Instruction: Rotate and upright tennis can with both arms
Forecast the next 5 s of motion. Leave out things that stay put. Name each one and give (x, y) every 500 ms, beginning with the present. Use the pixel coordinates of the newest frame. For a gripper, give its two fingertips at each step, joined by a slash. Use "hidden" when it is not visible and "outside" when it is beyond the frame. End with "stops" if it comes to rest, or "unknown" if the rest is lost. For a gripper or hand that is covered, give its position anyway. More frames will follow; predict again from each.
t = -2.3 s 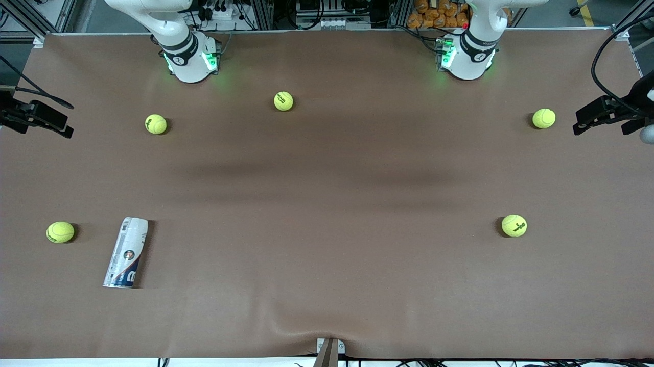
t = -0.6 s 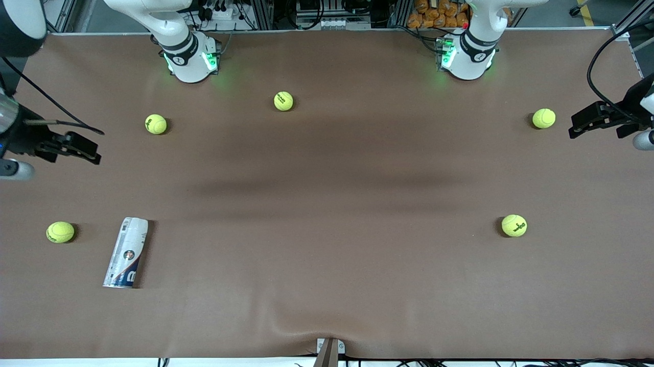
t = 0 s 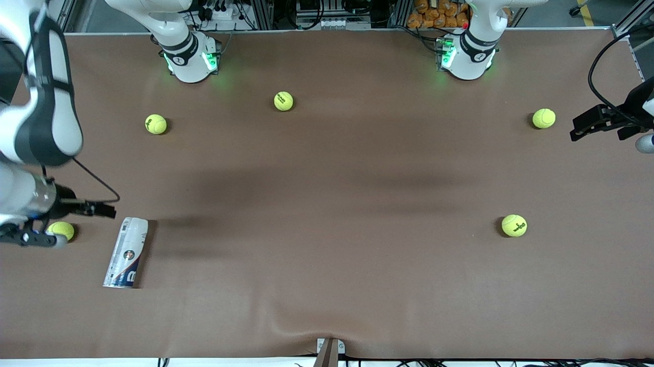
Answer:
white and blue tennis ball can: (127, 253) (127, 253) (124, 252) (120, 251) (120, 251) (120, 256) (124, 261) (153, 264) (217, 256) (284, 227) (335, 186)
robot's left gripper: (573, 138)/(617, 136) (574, 141)/(618, 139) (573, 141)/(617, 140) (572, 142)/(616, 140) (570, 143)/(614, 142) (571, 144)/(614, 142) (569, 145)/(612, 144) stops
robot's right gripper: (79, 212)/(113, 215) (98, 239)/(128, 240) (103, 249)/(132, 248) (108, 248)/(136, 249) (110, 247)/(137, 248) (116, 248)/(135, 248) (118, 259)/(135, 257) (144, 265)/(162, 258) (205, 262)/(219, 248) (284, 233)/(290, 215) (333, 195)/(334, 179)

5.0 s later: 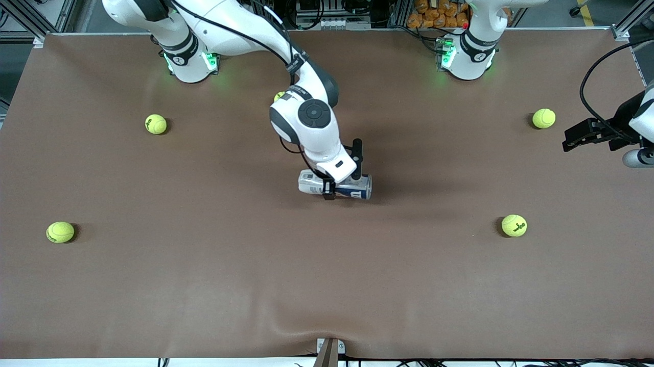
white and blue tennis ball can: (335, 186) (334, 192) (333, 199) stops
robot's left gripper: (566, 148)/(608, 147) (563, 150)/(605, 149) (559, 151)/(601, 150) (541, 155)/(579, 156) (495, 169)/(520, 171) (456, 192)/(470, 192) (429, 208)/(440, 206) (396, 211)/(406, 211) (377, 211)/(385, 211) (369, 213)/(377, 212) (356, 212)/(364, 211)
robot's right gripper: (332, 195)/(333, 179) (331, 207)/(331, 191) (331, 209)/(331, 186) (332, 198)/(334, 173) (256, 226)/(272, 198) (141, 227)/(175, 209) (39, 173)/(81, 166) (33, 128)/(74, 128) (15, 129)/(56, 133) (11, 129)/(52, 133) (17, 132)/(58, 136)

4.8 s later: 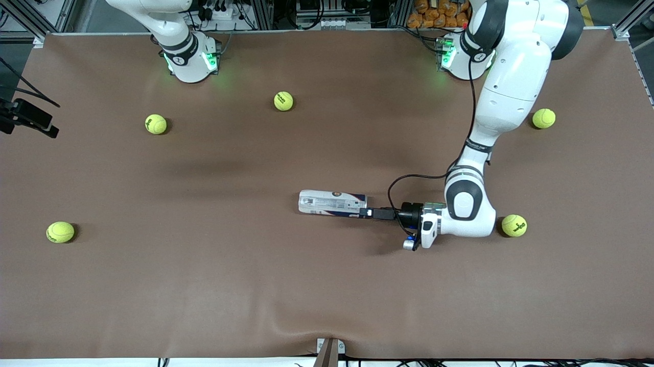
white and blue tennis ball can: (333, 204) (333, 204) (333, 205) (333, 206) (334, 204) (346, 195) (354, 190) (349, 192) (347, 195) (350, 196) (354, 197)
robot's left gripper: (360, 212)/(368, 211) (349, 211)/(357, 209) (346, 210)/(351, 209) (349, 211)/(349, 211) (348, 210)/(348, 210) (352, 198)/(353, 198) (353, 192)/(354, 192) (342, 190)/(343, 190) (340, 193)/(341, 193) (341, 196)/(342, 195) (331, 198)/(347, 194)
robot's right gripper: (14, 130)/(55, 134) (18, 133)/(59, 136) (17, 133)/(58, 136) (17, 133)/(58, 136) (18, 133)/(59, 136) (24, 135)/(65, 137) (24, 135)/(65, 137) (25, 135)/(65, 137) (25, 135)/(66, 138) stops

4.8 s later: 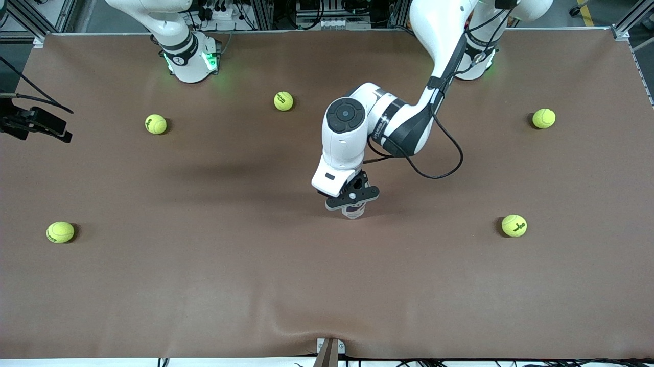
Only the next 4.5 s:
robot's left gripper: (336, 197)/(344, 195) (323, 198)/(351, 191) (324, 194)/(356, 186) (365, 199)/(399, 192) (432, 211)/(470, 209) (502, 211)/(540, 214) (551, 179)/(594, 181) (578, 163)/(623, 164) (587, 173)/(633, 174) (581, 160)/(626, 159)

